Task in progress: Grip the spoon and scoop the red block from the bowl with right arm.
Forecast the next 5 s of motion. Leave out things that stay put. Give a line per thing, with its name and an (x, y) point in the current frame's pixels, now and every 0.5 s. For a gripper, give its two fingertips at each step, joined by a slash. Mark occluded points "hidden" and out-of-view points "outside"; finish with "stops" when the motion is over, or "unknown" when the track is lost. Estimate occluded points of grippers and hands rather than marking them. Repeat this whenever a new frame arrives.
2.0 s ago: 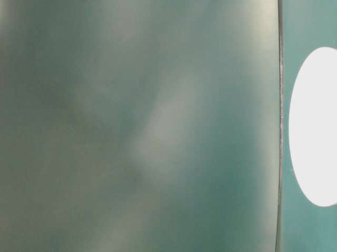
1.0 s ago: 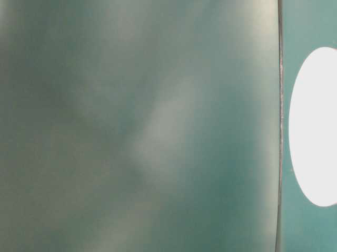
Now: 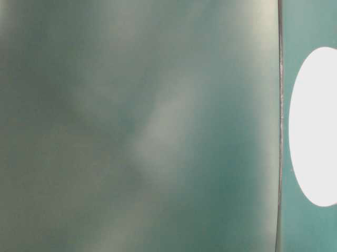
red plastic spoon: hidden hidden hidden hidden hidden hidden hidden hidden (294, 28) (242, 47) (244, 60)

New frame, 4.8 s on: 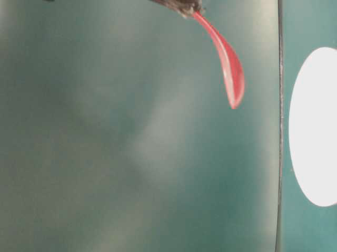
red plastic spoon: (226, 57) (269, 65) (303, 70) (309, 79) (313, 103) (312, 126) (310, 122) (308, 105) (306, 87) (308, 70) (311, 103)
red block: hidden hidden hidden hidden hidden (336, 178) (336, 177) (336, 176) hidden hidden (336, 168)
black robot gripper: (192, 14)/(200, 11) (235, 38)/(239, 35) (275, 57)/(276, 54) (290, 70)/(291, 67) (295, 93)/(295, 90) (290, 112)/(290, 109) (286, 106)/(286, 103) (281, 88)/(282, 85) (277, 74)/(278, 71) (290, 63)/(290, 61) (290, 94)/(290, 91)

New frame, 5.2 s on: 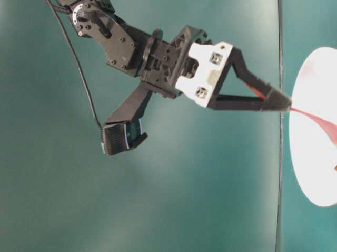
red plastic spoon: (312, 117) (308, 124) (304, 130) (302, 141) (300, 151) (298, 150) (297, 101) (296, 51) hidden hidden hidden
red block: (336, 168) (336, 177) (333, 185) (326, 190) (322, 191) hidden hidden hidden hidden hidden hidden
black robot gripper: (290, 107)/(290, 104) (285, 113)/(285, 110) (275, 112)/(276, 110) (270, 121)/(271, 119) (270, 124)/(271, 122) (274, 122)/(271, 124) outside outside outside outside outside

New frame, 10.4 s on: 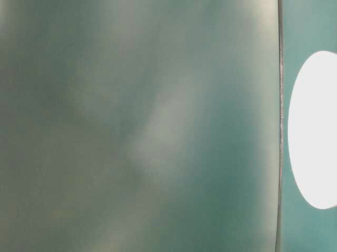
red plastic spoon: hidden hidden hidden hidden hidden hidden (293, 32) (246, 79) (268, 85) (308, 80) (315, 86)
black robot gripper: outside outside outside outside outside outside outside (215, 48)/(212, 51) (245, 55)/(242, 59) (283, 63)/(281, 68) (298, 74)/(297, 78)

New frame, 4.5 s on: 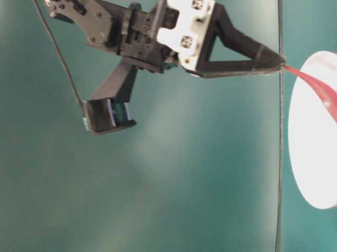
red plastic spoon: (309, 80) (315, 86) (318, 107) (309, 131) (298, 140) (294, 141) (298, 142) (293, 140) (300, 137) (302, 134) (304, 132)
red block: hidden hidden (336, 170) (333, 178) (326, 185) (320, 187) (323, 186) (313, 187) (317, 183) (319, 179) (320, 174)
black robot gripper: (284, 64)/(282, 68) (299, 75)/(297, 78) (305, 97)/(304, 100) (291, 123)/(289, 125) (273, 130)/(272, 132) (267, 130)/(266, 132) (273, 130)/(271, 132) (268, 125)/(267, 127) (275, 118)/(272, 121) (277, 115)/(274, 119) (279, 112)/(276, 116)

